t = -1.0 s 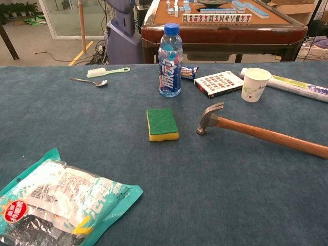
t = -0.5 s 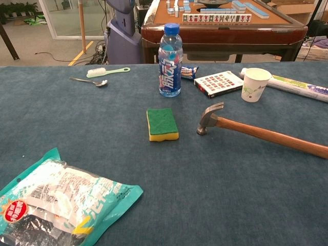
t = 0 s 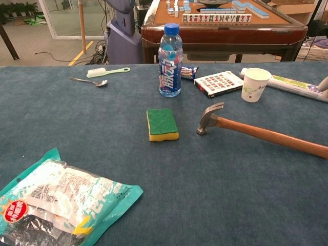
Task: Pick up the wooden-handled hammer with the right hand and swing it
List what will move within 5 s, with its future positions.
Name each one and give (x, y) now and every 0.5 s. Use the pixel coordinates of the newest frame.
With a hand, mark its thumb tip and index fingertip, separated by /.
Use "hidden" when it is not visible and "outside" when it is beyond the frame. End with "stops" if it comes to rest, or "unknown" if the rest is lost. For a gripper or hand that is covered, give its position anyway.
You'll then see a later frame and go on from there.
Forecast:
wooden-handled hammer: (263, 133) (263, 133) (263, 133) (263, 133) (263, 133) (263, 132) (260, 127) (254, 109) (253, 85) (250, 69) (236, 74)
right hand: (327, 122)/(322, 96) (276, 132)/(267, 109) (247, 135)/(245, 121) (238, 134)/(237, 131) (237, 132)/(235, 136) (238, 130)/(238, 137) (236, 124)/(236, 136) (236, 108)/(235, 124) (238, 84)/(236, 101) (236, 69)/(235, 87) (220, 75)/(221, 92)

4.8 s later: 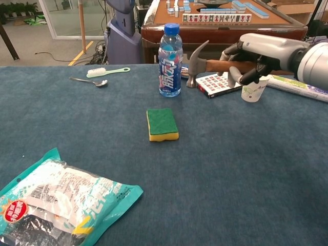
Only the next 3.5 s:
wooden-handled hammer: (245, 68) (222, 84) (218, 89) (219, 80) (219, 80) (224, 72) (239, 79) (247, 101)
right hand: (231, 68)/(231, 86) (203, 85)/(206, 101) (196, 93)/(199, 107) (197, 84)/(199, 99) (197, 85)/(199, 99) (203, 75)/(204, 90) (221, 79)/(219, 95) (233, 102)/(225, 100)

